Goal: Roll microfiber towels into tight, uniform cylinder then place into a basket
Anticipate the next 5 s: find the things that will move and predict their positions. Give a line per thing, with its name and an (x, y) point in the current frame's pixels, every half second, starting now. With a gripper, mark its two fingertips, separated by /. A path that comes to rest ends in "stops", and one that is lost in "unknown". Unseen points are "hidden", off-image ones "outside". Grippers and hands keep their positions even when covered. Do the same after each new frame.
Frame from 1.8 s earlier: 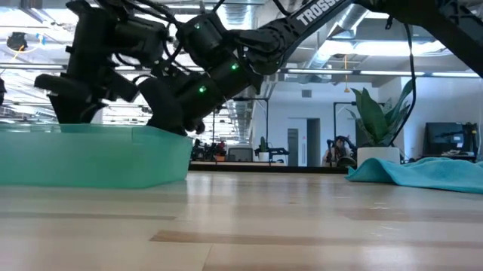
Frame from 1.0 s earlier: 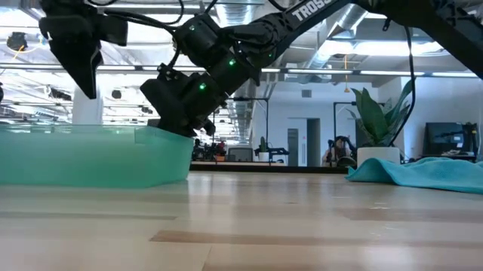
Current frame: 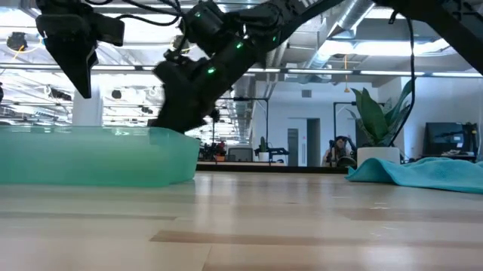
translucent green plastic basket: (97, 156) (97, 156) (93, 156) (90, 156) (87, 155) stops
robot's left gripper: (89, 98)/(87, 96) (90, 103)/(87, 100) (95, 108)/(92, 105) (94, 109)/(90, 106) (95, 109)/(91, 106) (115, 100)/(113, 96) (200, 60)/(201, 52) (258, 81)/(262, 77) (268, 106)/(272, 106) (272, 101)/(275, 102) (272, 101)/(275, 102)
robot's right gripper: (153, 130)/(166, 135) (220, 115)/(220, 118) (212, 141)/(214, 143) (178, 152)/(186, 154) (163, 128)/(171, 131) (238, 147)/(239, 146) (339, 136)/(336, 135) (375, 125)/(376, 123) (455, 161)/(454, 159) outside outside

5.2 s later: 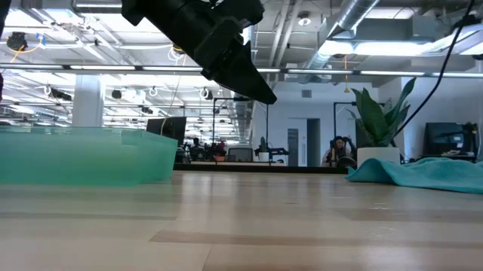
teal microfiber towel: (429, 175) (429, 175) (429, 175) (429, 177) (427, 181) (427, 181) (427, 181) (423, 182) (419, 183) (383, 193) (345, 185)
robot's left gripper: (272, 102)/(275, 102) (272, 102)/(275, 102) (275, 105)/(278, 107) (310, 128)/(314, 136) (338, 154)/(341, 166) (329, 172)/(327, 187) (327, 177)/(324, 190) (325, 190)/(325, 191) (304, 197)/(304, 197) (228, 200)/(228, 200) (199, 144)/(199, 144)

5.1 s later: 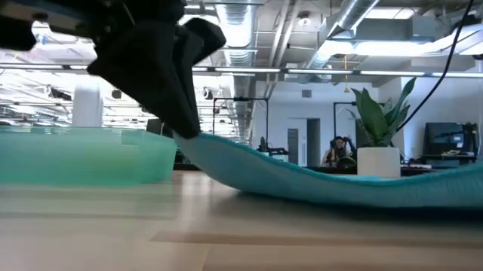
teal microfiber towel: (338, 182) (344, 145) (350, 108) (356, 128) (362, 148) (365, 160) (382, 184) (382, 187) (380, 187) stops
robot's left gripper: (196, 137)/(196, 137) (189, 57)/(189, 57) (216, 24)/(216, 24) (267, 58)/(267, 58) (279, 95)/(279, 95) (278, 102)/(278, 102) (271, 106)/(272, 108) (260, 122)/(256, 123) (281, 138)/(277, 143) (279, 169)/(274, 175) (279, 172)/(275, 178)

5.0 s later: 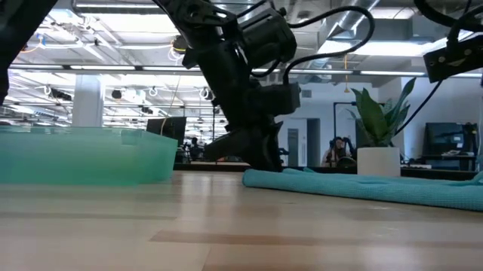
teal microfiber towel: (377, 188) (377, 188) (377, 188) (376, 185) (376, 182) (374, 178) (372, 180) (370, 181) (372, 185) stops
robot's left gripper: (279, 172)/(275, 178) (282, 170)/(279, 175) (281, 168)/(281, 168) (295, 146)/(295, 146) (293, 154)/(293, 154) (289, 152)/(289, 152) (292, 153)/(292, 153) (293, 153)/(293, 153) (288, 150)/(291, 154) (296, 138)/(300, 140) (307, 151)/(314, 155)

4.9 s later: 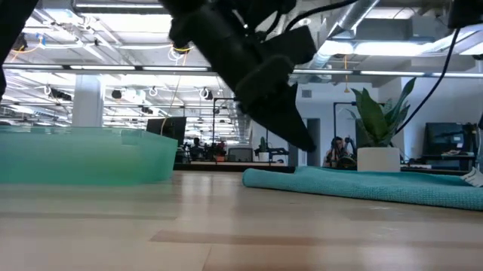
teal microfiber towel: (373, 186) (373, 186) (361, 185) (361, 184) (358, 185) (344, 185) (331, 186) (320, 186) (321, 186) (322, 186) (325, 178)
robot's left gripper: (307, 147)/(313, 150) (276, 180)/(280, 187) (257, 149)/(259, 161) (302, 156)/(311, 163) (294, 180)/(300, 193) (233, 175)/(226, 191) (222, 150)/(204, 168) (225, 178)/(207, 198) (236, 177)/(220, 196) (234, 180)/(225, 193) (226, 189)/(224, 193)
robot's right gripper: outside (469, 133)/(470, 129) (449, 135)/(452, 131) (450, 133)/(453, 129) (451, 133)/(453, 129) (441, 130)/(444, 127) (416, 105)/(403, 103) (414, 130)/(390, 125) (412, 198)/(383, 180) (407, 211)/(383, 195) (406, 209)/(404, 207)

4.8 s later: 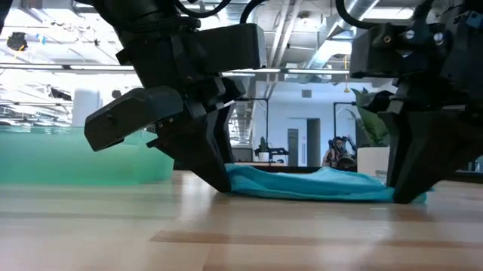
teal microfiber towel: (323, 185) (327, 167) (316, 143) (294, 116) (272, 150) (270, 163) (273, 167) (277, 173) (278, 176) stops
robot's left gripper: (232, 183)/(227, 190) (233, 167)/(232, 167) (213, 59)/(212, 59) (195, 40)/(194, 40) (202, 105)/(202, 105) (214, 131)/(214, 131) (215, 137)/(215, 138) (199, 141)/(197, 147) (185, 131)/(181, 138) (193, 60)/(190, 64) (214, 63)/(212, 66)
robot's right gripper: (405, 210)/(396, 204) (437, 192)/(435, 191) outside (404, 59)/(403, 59) (352, 127)/(352, 127) (341, 153)/(341, 153) (336, 155)/(336, 154) (336, 158)/(336, 158) (338, 162)/(339, 157) (366, 117)/(363, 110) (391, 96)/(387, 98)

